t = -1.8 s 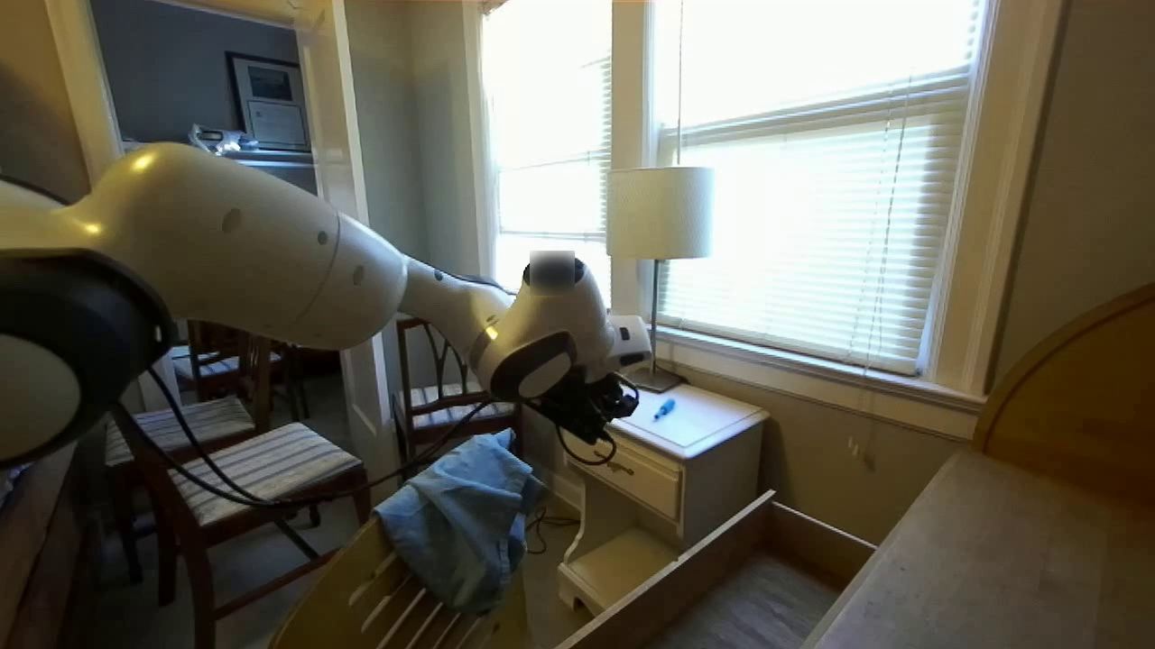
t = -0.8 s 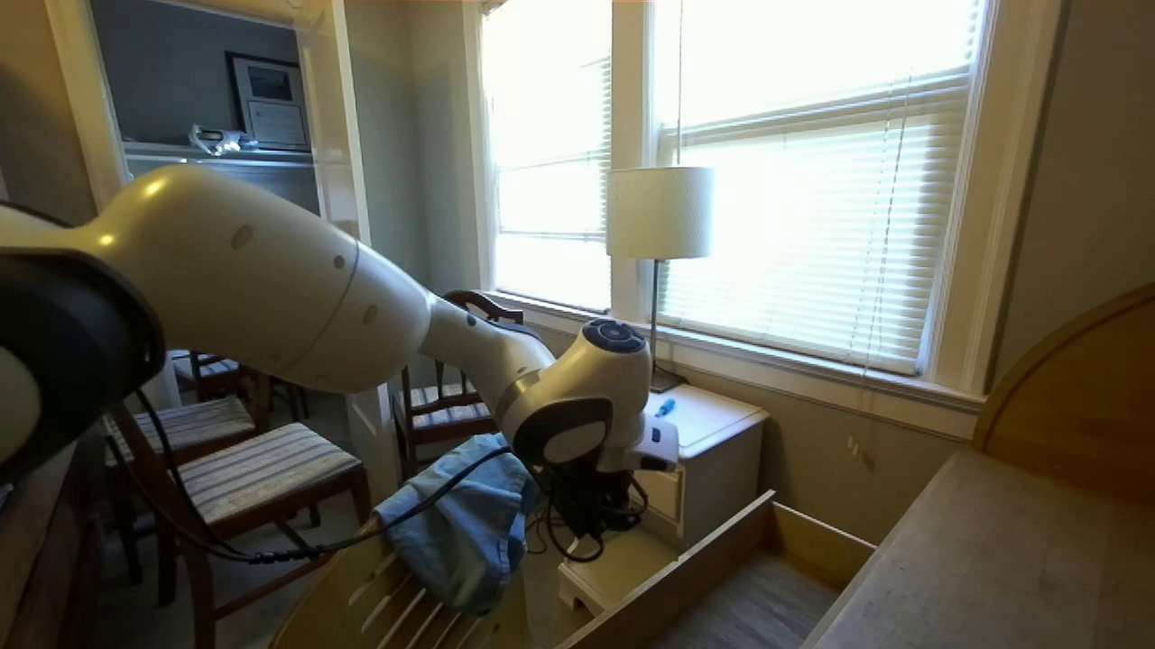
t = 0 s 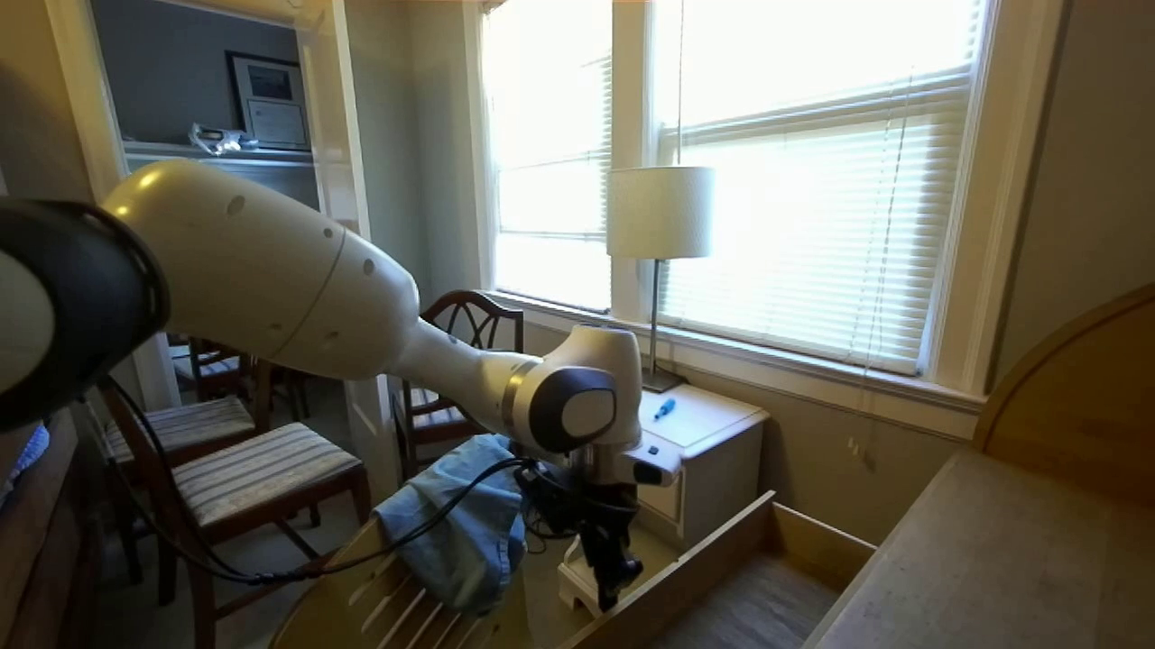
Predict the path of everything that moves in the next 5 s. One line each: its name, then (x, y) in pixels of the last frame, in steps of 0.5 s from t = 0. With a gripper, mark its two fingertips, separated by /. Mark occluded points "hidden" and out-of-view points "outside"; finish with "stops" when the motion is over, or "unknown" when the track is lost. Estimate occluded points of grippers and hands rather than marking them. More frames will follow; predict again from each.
gripper: (610, 607)/(610, 607) (605, 610)/(604, 610) (631, 563)/(630, 562) (630, 528)/(629, 528) (639, 558)/(638, 558) (638, 584)/(638, 583) (630, 590)/(630, 589) (634, 590)/(634, 590) (608, 580)/(608, 579) (572, 574)/(571, 573) (563, 641)/(563, 640)

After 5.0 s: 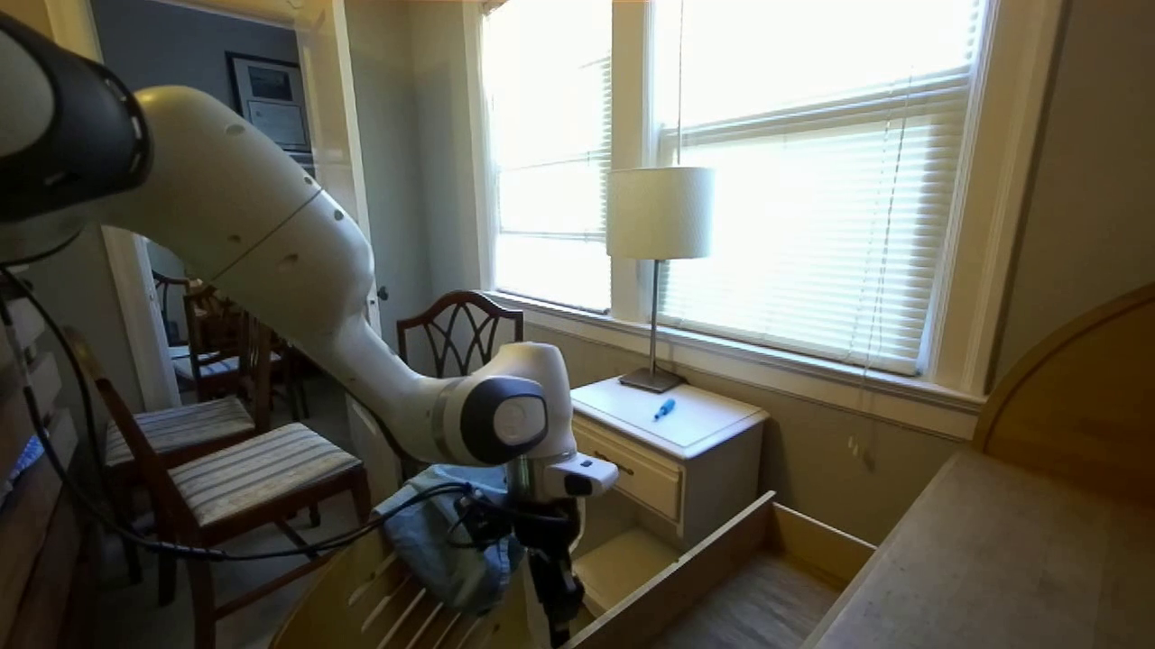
gripper: (563, 641)/(563, 640) outside outside outside outside (633, 586)/(633, 585) (596, 568)/(595, 568) (576, 616)/(576, 615) outside outside outside

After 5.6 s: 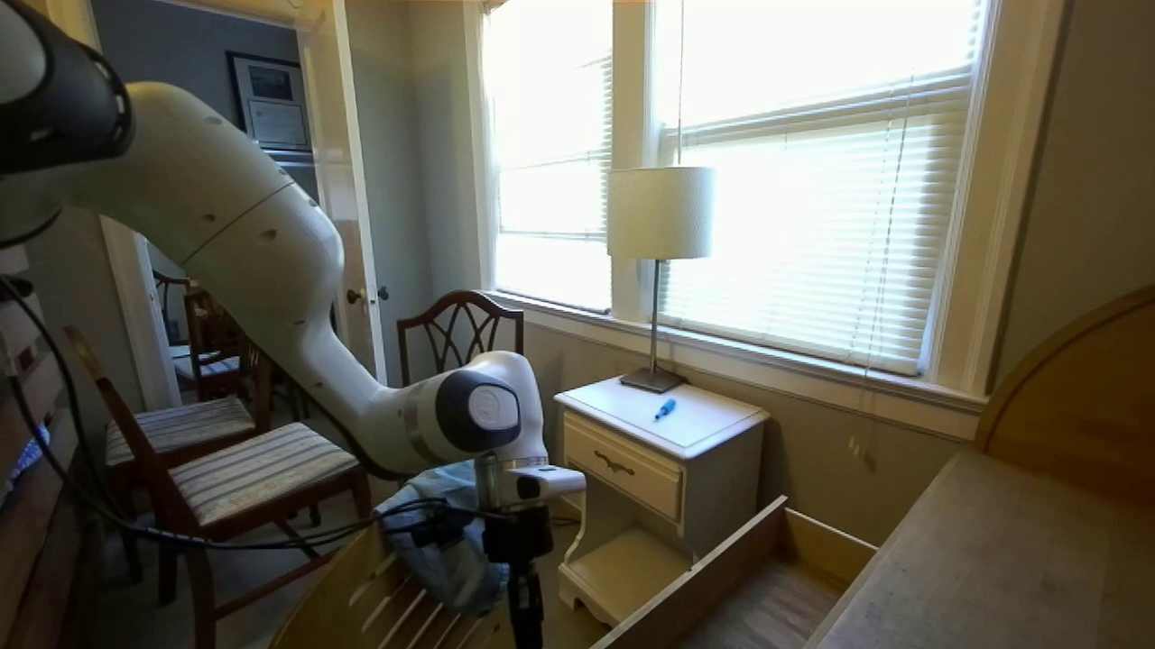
gripper: outside outside outside outside outside outside outside (587, 638)/(587, 638) (608, 600)/(608, 600) (619, 580)/(619, 580) (611, 634)/(611, 634)

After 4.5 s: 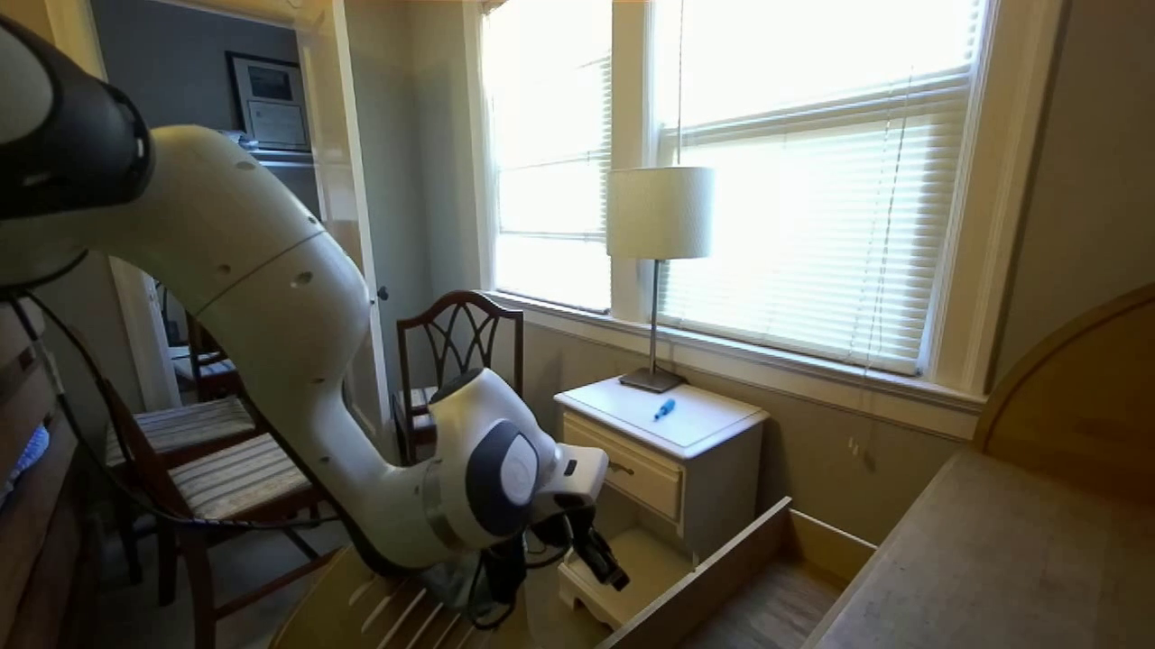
gripper: (621, 579)/(620, 578) (611, 635)/(611, 634) (607, 640)/(607, 640) outside outside outside (617, 606)/(617, 606) (638, 532)/(638, 532) (626, 531)/(625, 530) (678, 607)/(678, 606) (661, 629)/(660, 629)

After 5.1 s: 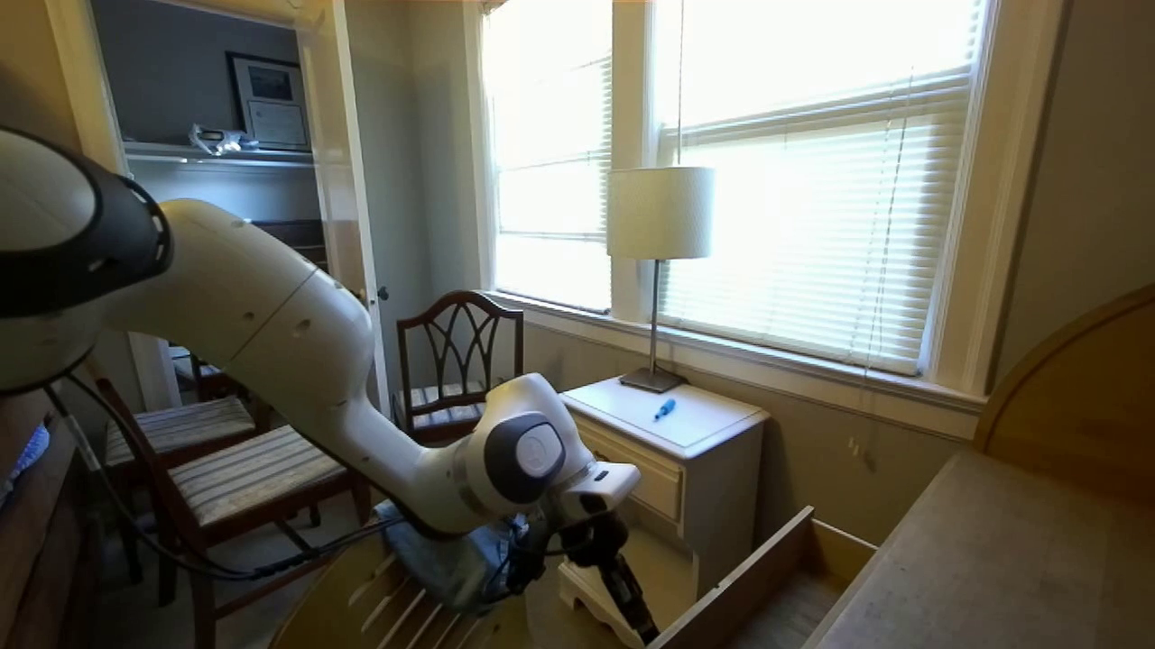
wooden dresser drawer: (774, 593) (778, 593) (789, 595) (792, 595) (793, 595) (795, 595) (804, 596) (814, 596) (819, 597) hidden hidden
gripper: (655, 639)/(655, 638) outside outside outside outside (671, 592)/(671, 592) (654, 587)/(654, 587) outside outside outside outside

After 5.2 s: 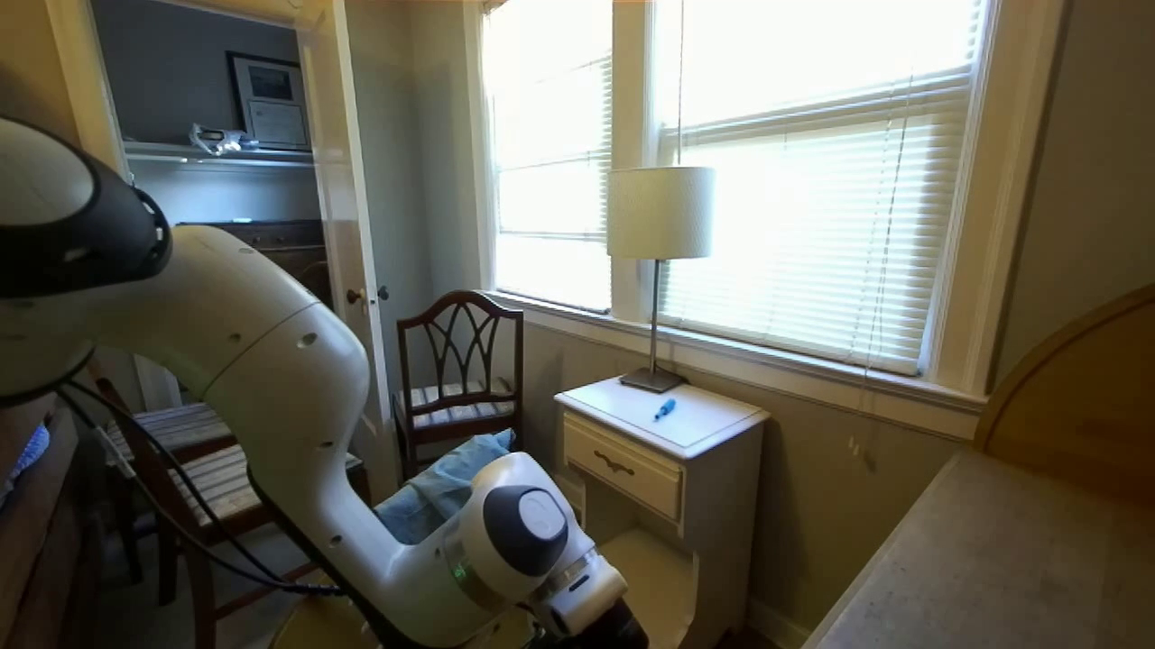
gripper: outside outside (728, 640)/(727, 640) (675, 496)/(674, 495) (648, 483)/(644, 480) (622, 441)/(622, 441) (554, 403)/(554, 403) (521, 408)/(520, 408) (496, 400)/(496, 400) (433, 391)/(432, 391) (408, 429)/(408, 428)

